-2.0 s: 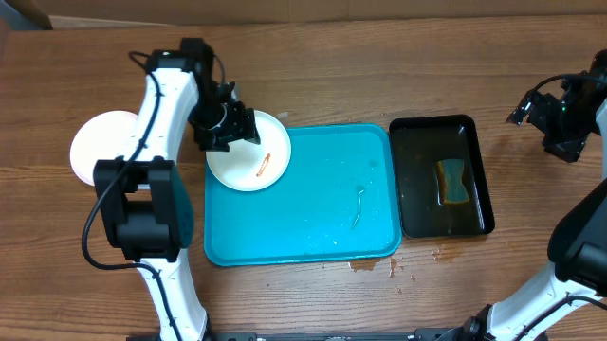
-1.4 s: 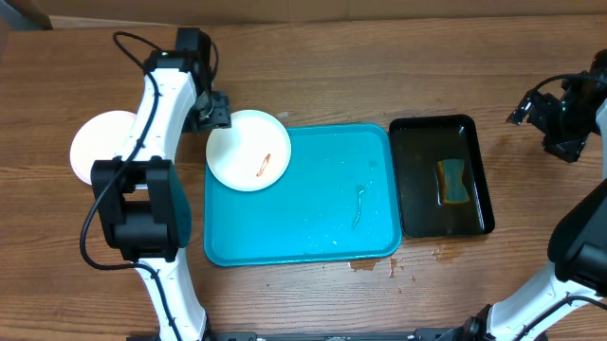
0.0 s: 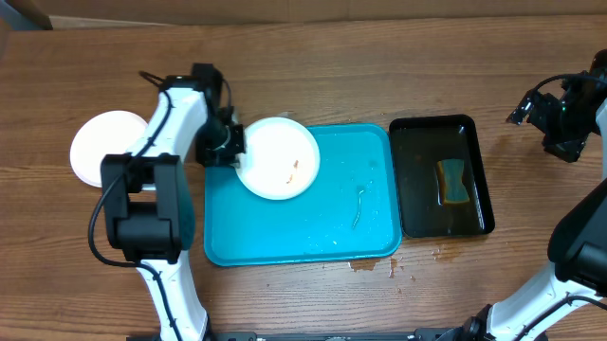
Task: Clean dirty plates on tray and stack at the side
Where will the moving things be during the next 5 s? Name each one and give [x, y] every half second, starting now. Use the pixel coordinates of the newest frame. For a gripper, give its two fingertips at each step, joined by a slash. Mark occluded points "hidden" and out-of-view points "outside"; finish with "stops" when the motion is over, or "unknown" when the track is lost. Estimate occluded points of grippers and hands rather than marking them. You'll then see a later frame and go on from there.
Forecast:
white plate: [278, 158] [316, 189] [318, 187] [319, 176] stops
robot's left gripper: [241, 167]/[241, 167] [275, 195]/[290, 196] [277, 167]/[286, 168] [276, 179]/[281, 179] [277, 172]/[283, 172] [277, 172]/[282, 172] [274, 175]/[282, 175] [274, 170]/[283, 171] stops
robot's right gripper: [508, 121]/[544, 149] [508, 121]/[544, 149] [508, 121]/[544, 149] [508, 121]/[544, 149] [508, 121]/[544, 149] [500, 120]/[533, 149] [468, 132]/[511, 152] [439, 155]/[487, 164] [433, 183]/[473, 189] [432, 183]/[472, 190] [442, 174]/[453, 176]

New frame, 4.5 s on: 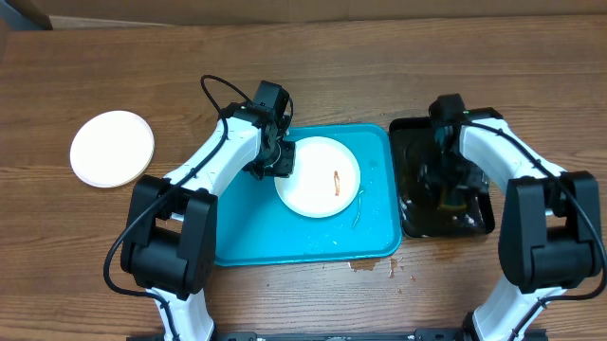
green and yellow sponge: [452, 189] [452, 186] [452, 187] [450, 187] [449, 187] [448, 187] [448, 186] [448, 183] [450, 174] [448, 177] [435, 173]
robot's right gripper: [432, 183]/[472, 190] [442, 174]/[453, 176] [439, 185]/[462, 188] [437, 186]/[456, 189] [446, 188]/[447, 188] [446, 187]/[446, 187] [445, 187]/[446, 187] [447, 186]/[447, 186] [453, 174]/[453, 174] [451, 175]/[451, 175] [442, 173]/[443, 173]

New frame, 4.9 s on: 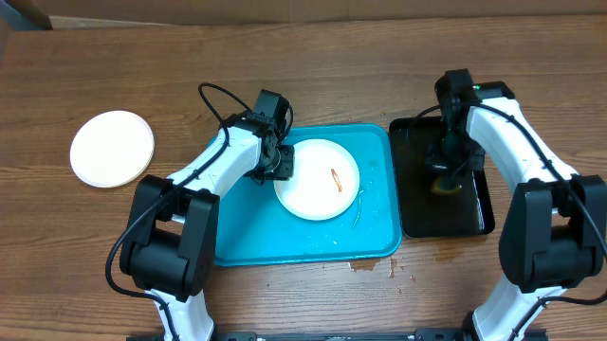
green and yellow sponge: [447, 176] [387, 162] [347, 165] [348, 168] [348, 169] [344, 174] [322, 181] [374, 151] [431, 164] [443, 172] [443, 173]
robot's right gripper: [446, 174]/[446, 174] [392, 158]/[392, 158] [347, 162]/[347, 162] [344, 166]/[353, 164] [351, 166]/[351, 166] [345, 174]/[345, 174] [320, 183]/[320, 183] [364, 145]/[364, 145] [443, 165]/[443, 165] [436, 174]/[458, 178] [487, 111]/[533, 131]

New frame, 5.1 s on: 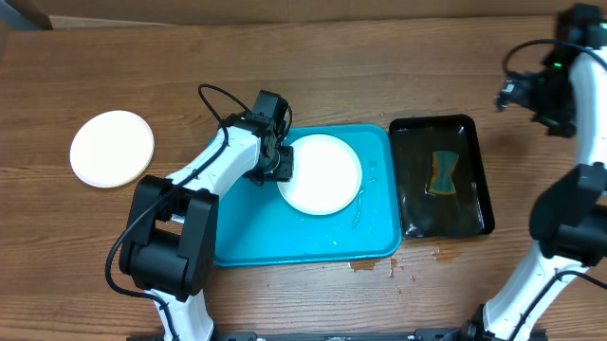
white plate: [320, 174] [322, 170] [331, 138] [388, 116] [431, 116] [451, 117] [432, 152] [364, 101] [169, 108] [97, 127] [106, 144]
robot's left gripper: [271, 174]/[286, 174] [283, 178]/[283, 178] [280, 124]/[280, 124] [356, 112]/[356, 112] [430, 127]/[430, 127] [433, 108]/[433, 108] [401, 132]/[401, 132] [326, 95]/[326, 95] [129, 131]/[129, 131] [57, 165]/[57, 165] [79, 172]/[80, 170]
robot's right gripper: [503, 112]/[549, 135] [521, 110]/[566, 135] stops

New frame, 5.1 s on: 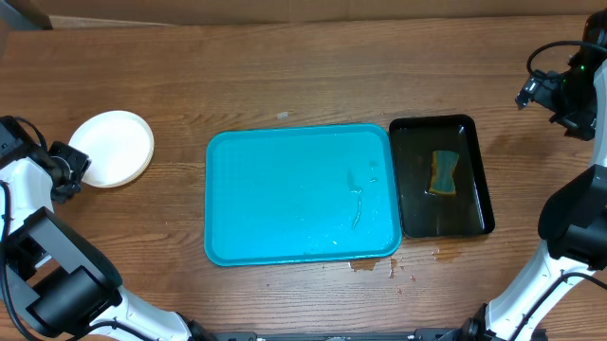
robot's left gripper: [76, 180]/[84, 163] [123, 148]/[147, 120] [233, 130]/[267, 122] [236, 101]/[277, 99] [213, 96]/[260, 95] stops
robot's right gripper: [521, 109]/[566, 135] [521, 109]/[566, 135] [521, 109]/[566, 135] [521, 109]/[566, 135] [521, 109]/[566, 135] [520, 109]/[565, 134] [574, 72]/outside [575, 135]/outside [588, 185]/outside [500, 174]/[562, 166] [462, 181]/[512, 176]

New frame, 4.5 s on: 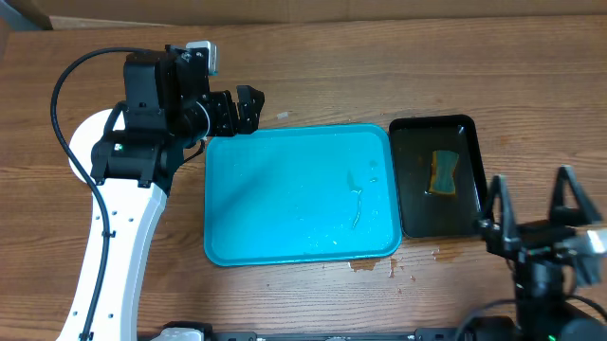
robot's left gripper: [214, 99]/[261, 97] [214, 99]/[261, 97] [214, 99]/[261, 97] [214, 99]/[261, 97] [214, 99]/[261, 97] [214, 99]/[261, 97] [202, 125]/[250, 123] [181, 153]/[232, 160] [164, 179]/[218, 184] [178, 199]/[225, 199] [173, 200]/[222, 199]
robot's right gripper: [500, 174]/[562, 166] [462, 181]/[512, 176] [444, 192]/[491, 191] [440, 194]/[490, 188] stops

